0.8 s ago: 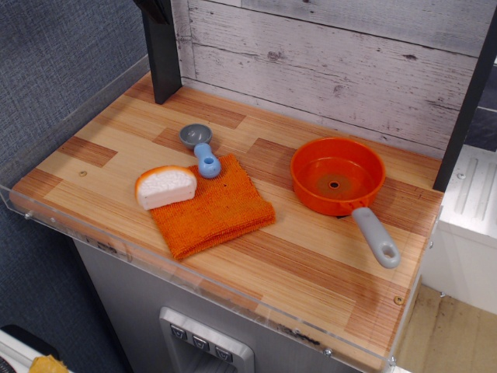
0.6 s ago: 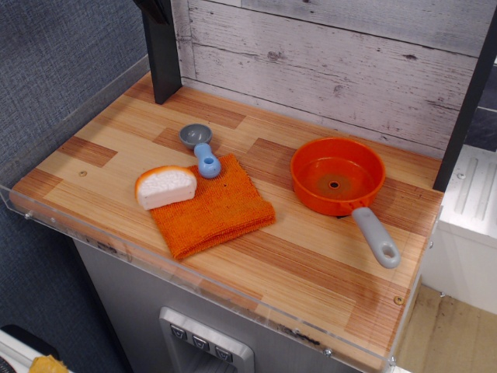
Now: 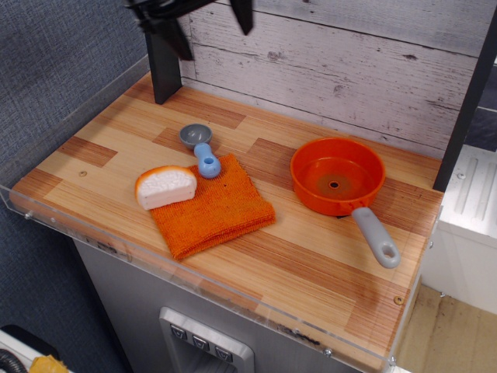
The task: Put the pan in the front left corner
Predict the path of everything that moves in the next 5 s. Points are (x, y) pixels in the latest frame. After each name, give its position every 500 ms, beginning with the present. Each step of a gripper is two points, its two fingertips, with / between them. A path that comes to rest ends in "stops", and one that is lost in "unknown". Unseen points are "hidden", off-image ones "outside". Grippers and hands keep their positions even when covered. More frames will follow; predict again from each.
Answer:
orange pan with grey handle: (344, 186) (344, 186) (344, 186) (344, 186) (339, 192) (333, 198) (349, 179) (306, 140) (221, 135) (156, 142) (122, 155)
black robot gripper: (190, 60)/(248, 33) (224, 107)/(285, 83) (250, 162)/(308, 140) (271, 204)/(326, 185) (280, 212)/(314, 198) (284, 215)/(299, 204) (295, 196)/(311, 185) (248, 163)/(265, 150) (166, 162)/(181, 149) (107, 170)/(122, 157) (77, 181)/(91, 167)

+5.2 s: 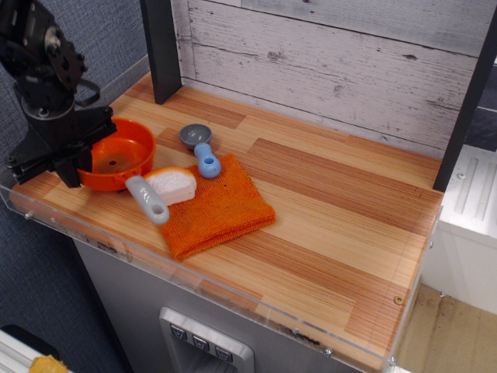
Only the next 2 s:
orange pan with grey handle: (117, 162) (114, 173) stops
black robot gripper: (74, 187)/(87, 173) (71, 200)/(93, 184) (61, 209)/(109, 183) (116, 173)/(168, 150) (171, 138)/(227, 116)

